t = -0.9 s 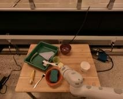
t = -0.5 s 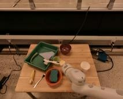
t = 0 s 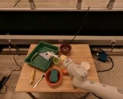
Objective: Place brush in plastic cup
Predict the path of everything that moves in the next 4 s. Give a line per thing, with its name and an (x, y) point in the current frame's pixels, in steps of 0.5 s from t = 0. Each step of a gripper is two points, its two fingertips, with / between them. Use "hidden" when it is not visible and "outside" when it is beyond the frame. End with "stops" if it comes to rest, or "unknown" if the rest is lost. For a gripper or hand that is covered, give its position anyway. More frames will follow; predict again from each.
white dish brush: (54, 55) (55, 56) (56, 57) (58, 59) (60, 60) (60, 60) (60, 60) (61, 62) (62, 66)
robot's right gripper: (61, 58)/(61, 58) (63, 56)/(63, 55) (65, 59)/(65, 59) (66, 61)/(66, 60) (69, 62)/(68, 62) (70, 64)/(68, 60) (71, 67)/(65, 57) stops

